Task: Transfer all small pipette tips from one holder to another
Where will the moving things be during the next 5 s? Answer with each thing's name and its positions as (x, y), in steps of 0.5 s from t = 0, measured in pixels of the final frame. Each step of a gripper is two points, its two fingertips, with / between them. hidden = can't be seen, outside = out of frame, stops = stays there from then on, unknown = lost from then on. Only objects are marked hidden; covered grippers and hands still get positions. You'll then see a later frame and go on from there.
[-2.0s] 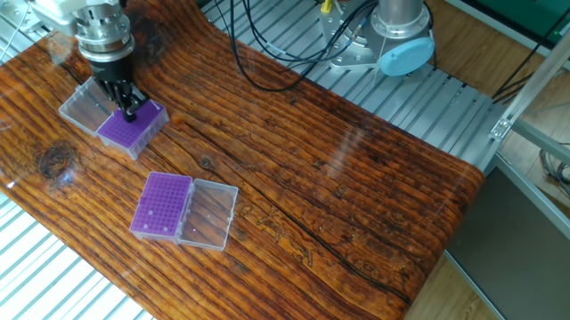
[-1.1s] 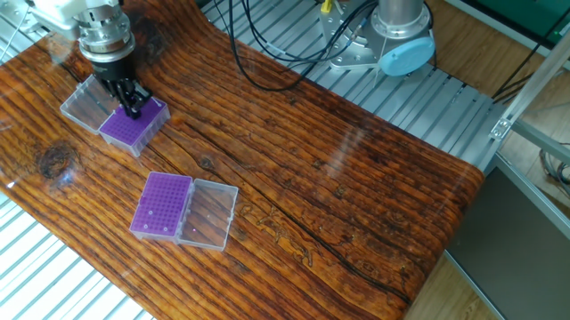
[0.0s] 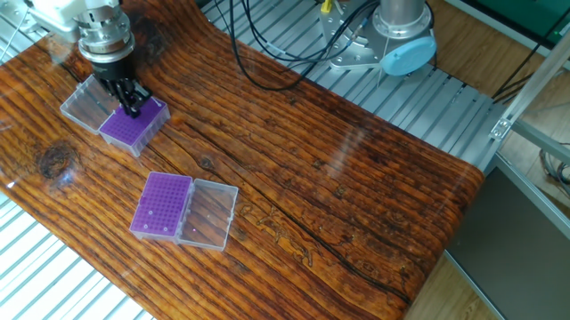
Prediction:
gripper: (138, 118)/(131, 114) (140, 122)/(132, 117) (142, 133)/(133, 128) (145, 151)/(136, 146) (144, 160)/(139, 157) (140, 161)/(140, 161) (139, 162)/(139, 162) (140, 168)/(139, 166) (147, 164)/(137, 158) (147, 172)/(135, 165) (149, 187)/(137, 179)

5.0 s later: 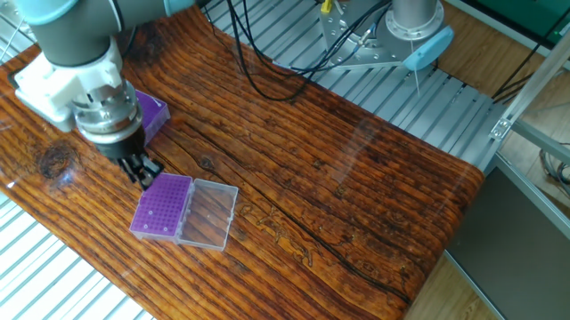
gripper: (149, 186)/(137, 179) (149, 201)/(137, 193) (151, 211)/(139, 203) (152, 216)/(141, 209) (153, 219)/(143, 212) (153, 219)/(144, 212) stops

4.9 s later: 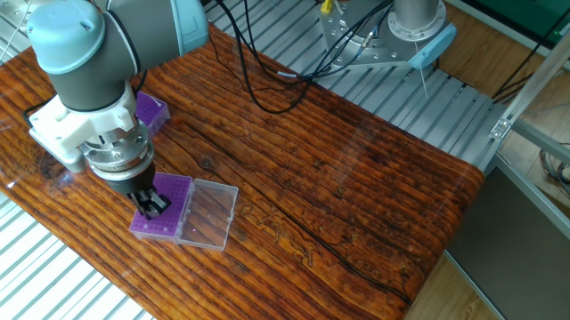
small clear pipette tip: (150, 213) (151, 215) (154, 217) (153, 217) (152, 217) (151, 217) (147, 214) (144, 209) (142, 205) (140, 197) (129, 185)
gripper: (154, 216)/(147, 211) (155, 218)/(148, 212) (156, 219)/(152, 216) (154, 218)/(153, 217) (152, 218)/(152, 218) (150, 217)/(149, 216) (148, 214)/(147, 213) (144, 209)/(144, 208) (142, 203)/(141, 202) (138, 194)/(138, 194) (130, 182)/(130, 182)

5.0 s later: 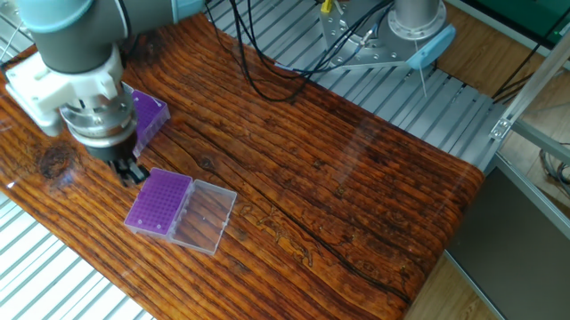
small clear pipette tip: (129, 185) (118, 161) (113, 142) (112, 125) (113, 121) (114, 116) (115, 115) (118, 113) (117, 115) (115, 120) (113, 123)
gripper: (129, 182)/(129, 181) (117, 159)/(117, 159) (112, 141)/(111, 140) (111, 128)/(111, 127) (113, 120)/(112, 119) (113, 116)/(113, 116) (114, 115)/(114, 114) (117, 114)/(117, 113) (117, 116)/(116, 116) (114, 122)/(114, 122) (113, 125)/(112, 125)

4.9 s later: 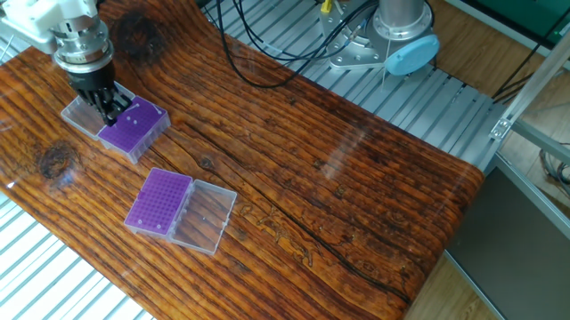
gripper: (113, 125)/(113, 124) (113, 125)/(113, 125) (114, 125)/(114, 125) (120, 124)/(116, 122) (125, 124)/(118, 121) (127, 124)/(119, 120) (129, 128)/(120, 123) (132, 139)/(124, 134) (136, 160)/(128, 155) (139, 189)/(130, 183) (147, 209)/(135, 202)

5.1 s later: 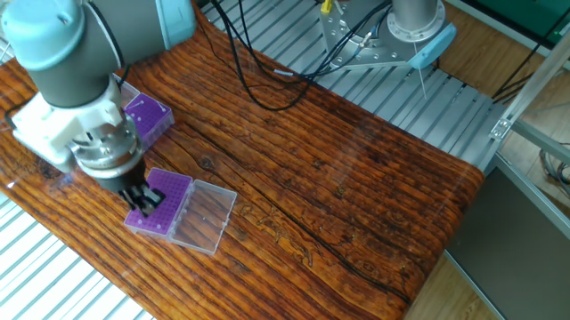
gripper: (149, 213)/(136, 205) (150, 222)/(138, 215) (148, 223)/(136, 216) (146, 223)/(135, 217) (147, 225)/(137, 218) (146, 223)/(137, 217) (147, 224)/(138, 218) (146, 223)/(138, 217) (147, 224)/(140, 220) (146, 223)/(141, 219) (142, 221)/(142, 221)

